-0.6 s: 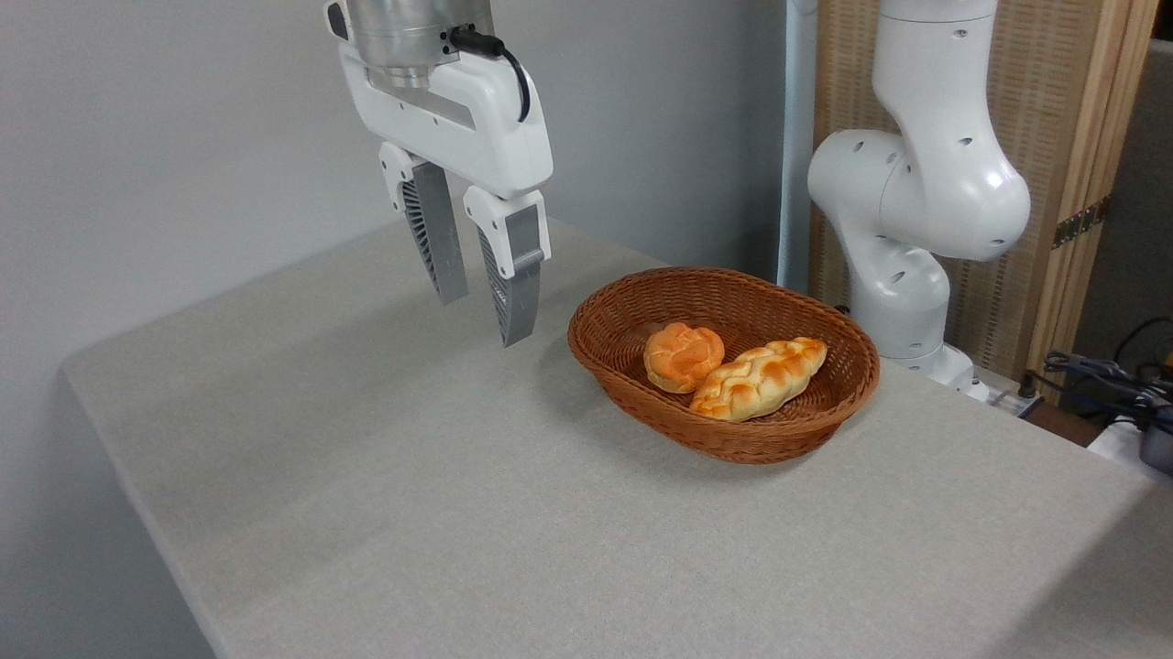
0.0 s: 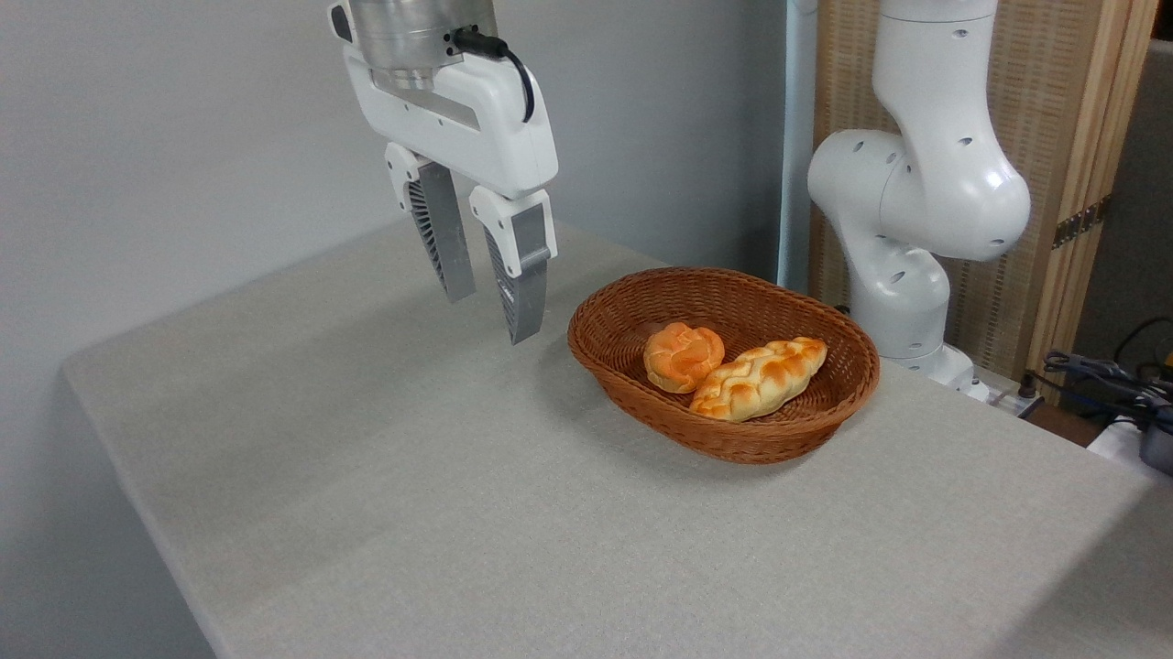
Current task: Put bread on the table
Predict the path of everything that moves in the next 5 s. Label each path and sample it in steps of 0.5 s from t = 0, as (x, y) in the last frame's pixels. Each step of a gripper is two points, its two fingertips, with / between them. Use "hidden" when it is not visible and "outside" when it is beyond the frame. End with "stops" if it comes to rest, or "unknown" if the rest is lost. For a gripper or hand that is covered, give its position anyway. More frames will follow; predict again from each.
round orange bread roll: (684, 357) (684, 357) (684, 357) (684, 357) (684, 357) (684, 357) (684, 356) (659, 330) (558, 341) (465, 413) (467, 421)
robot gripper: (460, 298)/(524, 341) (546, 304)/(589, 340) (633, 311)/(654, 339) (672, 329)/(686, 357) (681, 344)/(695, 374) (684, 349)/(696, 375) (686, 352)/(693, 369) (661, 328)/(665, 336) (559, 336)/(569, 345) (463, 404)/(480, 419) (462, 407)/(485, 431)

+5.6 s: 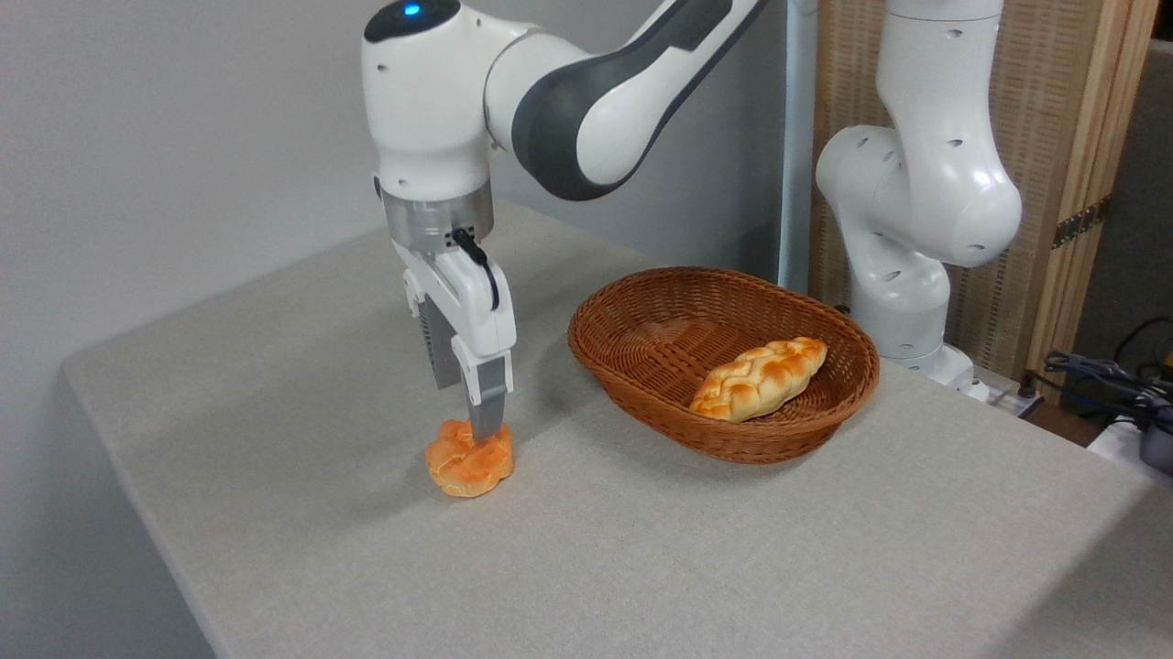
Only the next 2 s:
robot gripper: (449, 386)/(487, 438) (448, 295)/(498, 345) (440, 291)/(499, 334) stops

